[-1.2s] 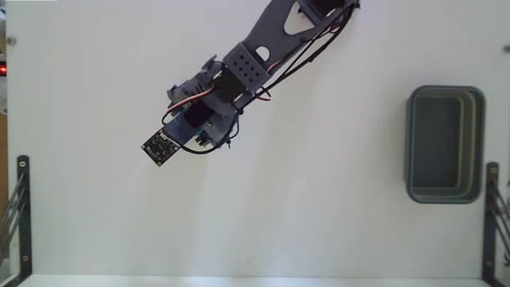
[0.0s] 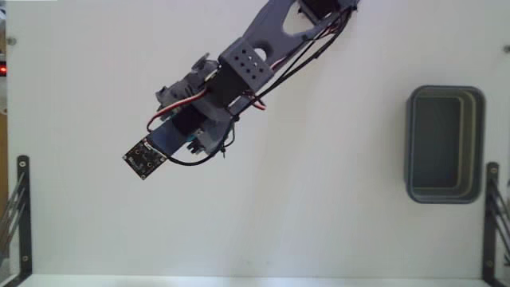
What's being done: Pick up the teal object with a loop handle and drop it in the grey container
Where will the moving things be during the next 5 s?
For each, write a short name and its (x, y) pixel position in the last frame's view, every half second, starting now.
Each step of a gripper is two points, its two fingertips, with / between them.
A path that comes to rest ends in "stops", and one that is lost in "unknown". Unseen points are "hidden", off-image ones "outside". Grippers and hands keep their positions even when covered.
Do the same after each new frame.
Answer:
teal cup with loop handle: (187, 121) (187, 121) (190, 124) hidden (293, 174) (359, 176) (408, 165) (436, 152) (441, 154) (446, 162) (438, 129)
gripper: (180, 142)/(210, 117) (180, 142)/(210, 117) (187, 149)/(216, 122) (231, 179)/(252, 145) (303, 202)/(310, 164) (378, 201)/(370, 161) (441, 178)/(420, 142) (468, 161)/(442, 128) (470, 160)/(443, 127) (474, 158)/(425, 98) (474, 158)/(425, 98)

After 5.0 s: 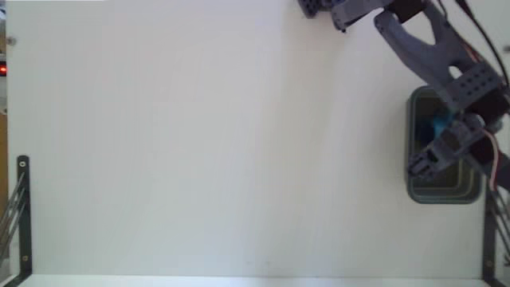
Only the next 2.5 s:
gripper: (474, 158)/(425, 98) (471, 161)/(422, 99) (442, 159)/(402, 94) (406, 152)/(378, 84) (374, 139)/(359, 71) (354, 127)/(348, 60)

